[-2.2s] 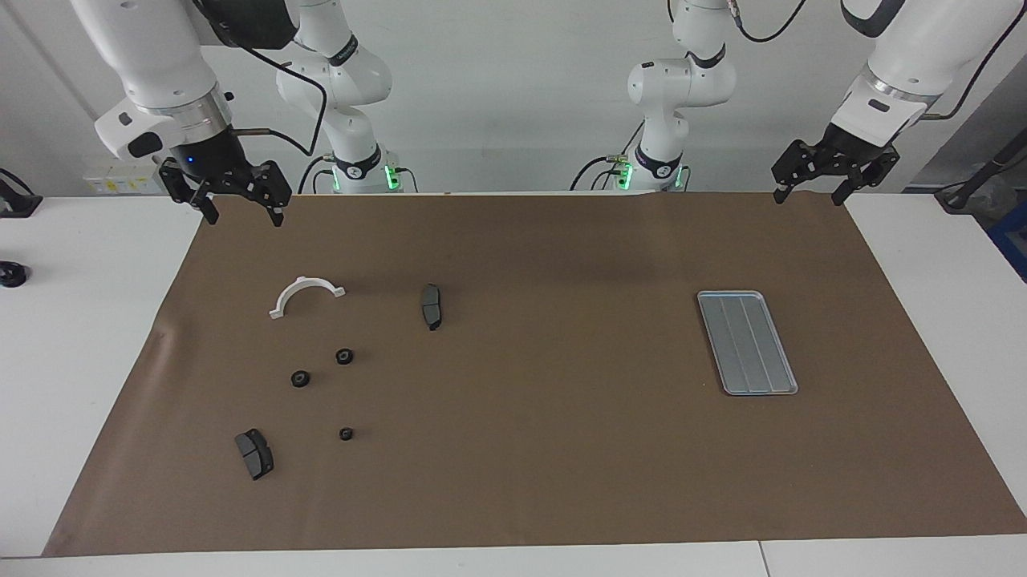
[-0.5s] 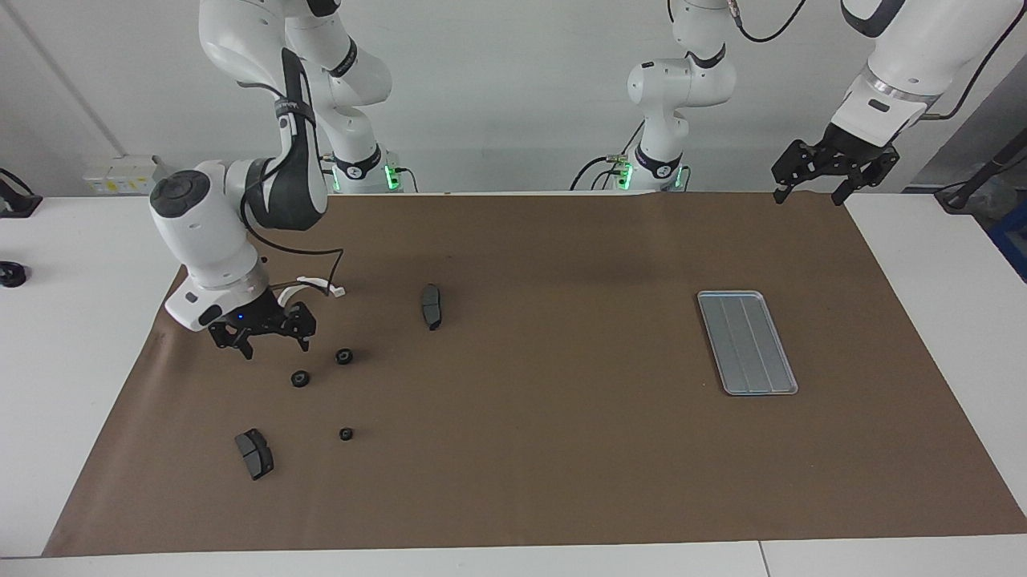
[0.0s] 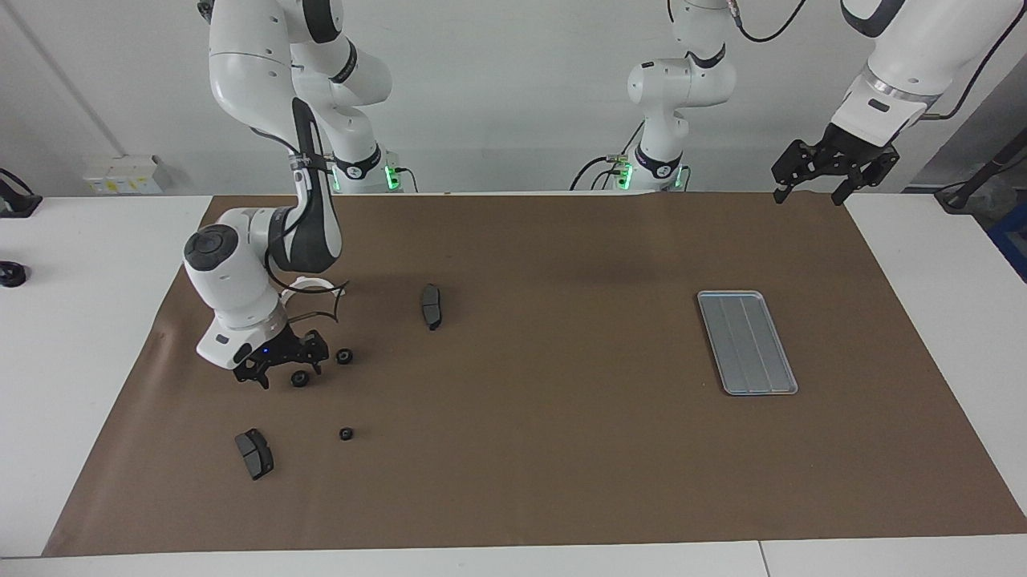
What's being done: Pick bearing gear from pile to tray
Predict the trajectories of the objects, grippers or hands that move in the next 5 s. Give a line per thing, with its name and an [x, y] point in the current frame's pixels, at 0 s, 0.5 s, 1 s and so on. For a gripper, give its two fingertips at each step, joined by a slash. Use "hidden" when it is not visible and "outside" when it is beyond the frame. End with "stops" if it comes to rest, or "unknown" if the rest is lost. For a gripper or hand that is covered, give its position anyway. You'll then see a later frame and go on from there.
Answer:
black bearing gear: [300, 378] [300, 378] [300, 378] [300, 378] [360, 359] [460, 345] [512, 351] [521, 355] stops
robot's left gripper: [782, 198]/[836, 199] [782, 198]/[836, 199] [782, 198]/[836, 199] [782, 198]/[836, 199] [782, 198]/[836, 199] [782, 198]/[836, 199] [782, 198]/[836, 199] [784, 205]/[840, 206] [728, 234]/[785, 240] [627, 295]/[680, 299] [552, 346]/[599, 346]
robot's right gripper: [267, 385]/[316, 372] [280, 382]/[316, 371] [284, 383]/[313, 374] [290, 382]/[307, 377] [353, 359]/[372, 357] [473, 345]/[491, 345] [523, 353]/[540, 353] [512, 356]/[528, 357] [486, 359]/[525, 362] [342, 360]/[395, 355] [320, 363]/[366, 346]

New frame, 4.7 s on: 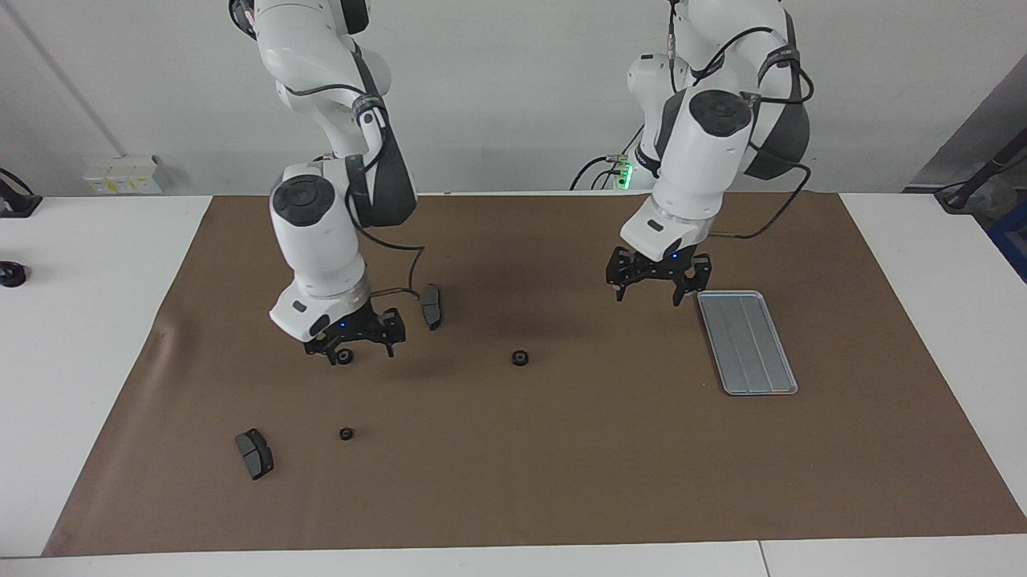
black bearing gear: [520, 357] [520, 357] [520, 357] [520, 357] [521, 357] [545, 354] [630, 336] [714, 316] [748, 308] stops
black bearing gear: [343, 356] [343, 356] [343, 356] [343, 356] [343, 356] [355, 355] [438, 353] [510, 358] [515, 365] stops
robot's left gripper: [592, 314]/[642, 316] [533, 360]/[579, 360] [507, 358]/[551, 361] [499, 355]/[541, 359] [511, 360]/[527, 361] [547, 356]/[563, 356] [660, 336]/[676, 332] [709, 320]/[723, 314] [751, 313]/[763, 305] stops
robot's right gripper: [315, 362]/[365, 349] [321, 360]/[364, 343] [332, 357]/[355, 348] [333, 357]/[355, 349] [334, 358]/[350, 352] [349, 355]/[367, 351] [464, 340]/[482, 339] [509, 361]/[525, 361] [492, 361]/[529, 361] [382, 377]/[432, 375] [306, 412]/[358, 406]

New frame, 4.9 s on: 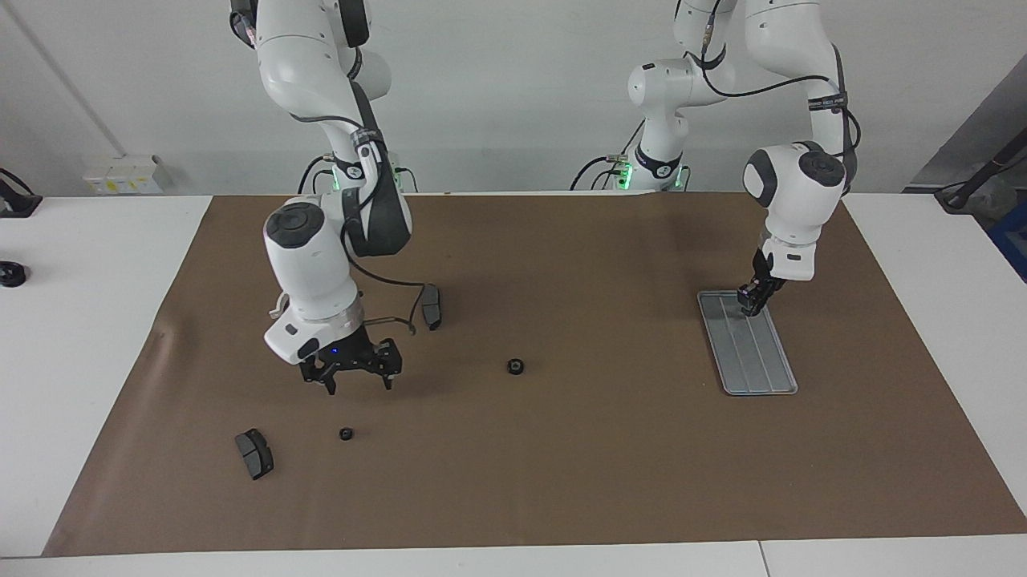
black bearing gear: [515, 365] [515, 365] [515, 365] [515, 365] [515, 365] [515, 365] [515, 365] [517, 365] [523, 364] [578, 359] [698, 358]
small black bearing gear: [345, 433] [345, 433] [345, 433] [345, 433] [346, 433] [346, 434] [350, 411] [368, 391] [388, 377] [439, 364] [522, 347]
robot's left gripper: [748, 314]/[760, 306] [734, 318]/[767, 302] [661, 325]/[706, 320] [576, 333]/[624, 333] [521, 357]/[562, 357] [501, 362]/[540, 361] [499, 369]/[535, 368] [502, 370]/[532, 368] [514, 369]/[530, 368] [587, 364]/[603, 360] [694, 362]/[709, 357]
robot's right gripper: [311, 401]/[363, 395] [320, 425]/[366, 419] [332, 431]/[357, 427] [332, 431]/[357, 427] [337, 432]/[354, 430] [338, 433]/[351, 431] [342, 405]/[355, 405] [369, 378]/[381, 378] [384, 374]/[397, 374] [431, 362]/[443, 362] [522, 345]/[534, 345]

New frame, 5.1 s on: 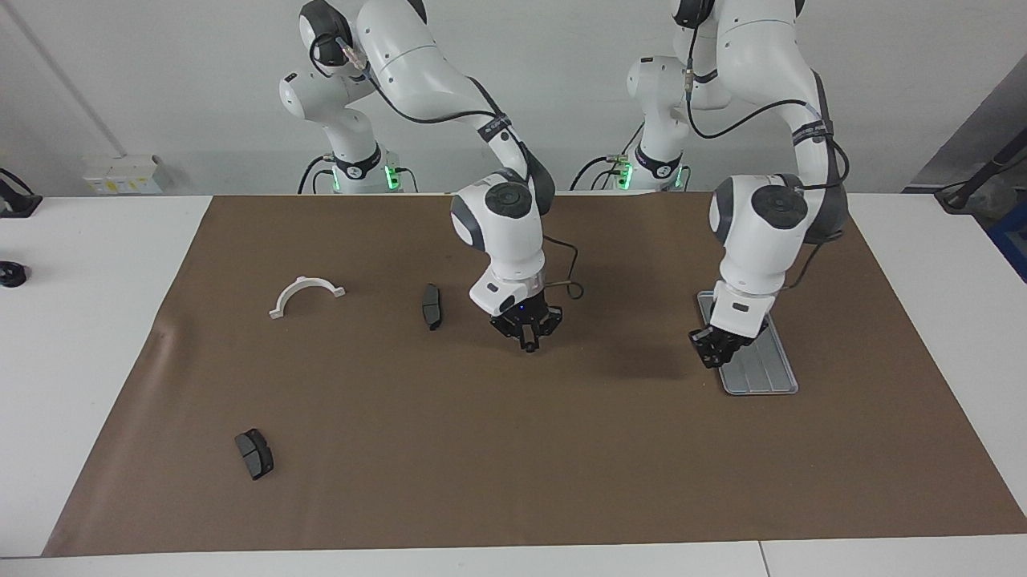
black bearing gear: [712, 359] [759, 362] stops
robot's left gripper: [708, 364]/[723, 360] [767, 367]/[782, 362] [766, 366]/[780, 361] [755, 369]/[784, 358] [736, 353]/[779, 345] [645, 344]/[691, 342] [543, 344]/[588, 340] [518, 361]/[559, 357] [511, 361]/[547, 359] [515, 361]/[546, 359] [527, 361]/[538, 361]
robot's right gripper: [523, 347]/[534, 347] [495, 358]/[532, 358] [364, 354]/[415, 361] [253, 289]/[308, 297] [182, 228]/[239, 235] [203, 227]/[260, 232] [208, 226]/[266, 231] stops

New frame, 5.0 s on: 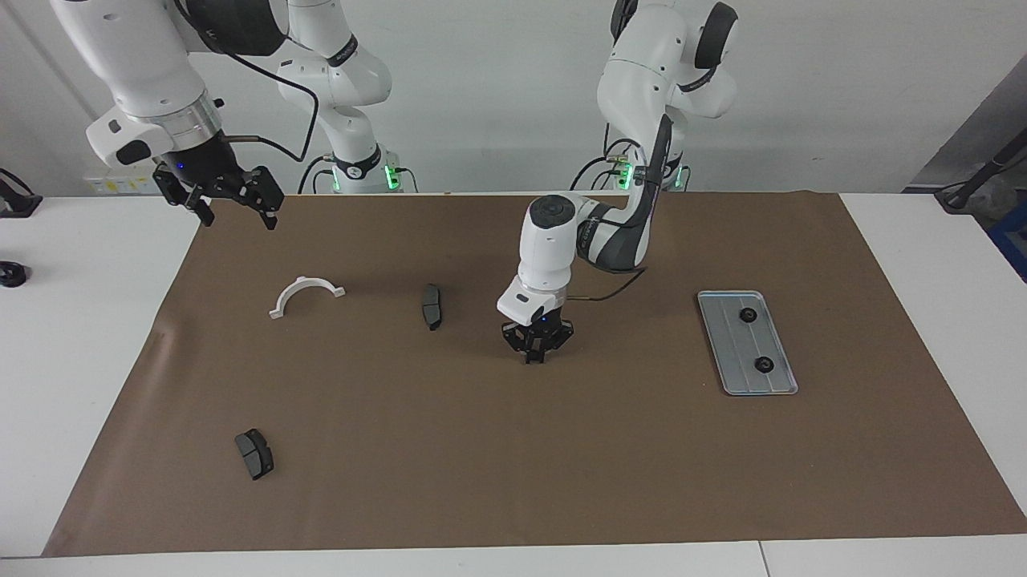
small black bearing gear: [534, 357] [592, 345] [662, 337] [729, 335] [741, 333] [733, 335] stops
robot's left gripper: [527, 361]/[538, 361] [577, 351]/[588, 349] [672, 334]/[683, 333] [728, 341]/[739, 339] [738, 338]/[748, 336] [728, 340]/[747, 336] [729, 322]/[775, 319] [770, 262]/[827, 261] [812, 223]/[871, 225] [805, 222]/[864, 225] [791, 218]/[849, 219]

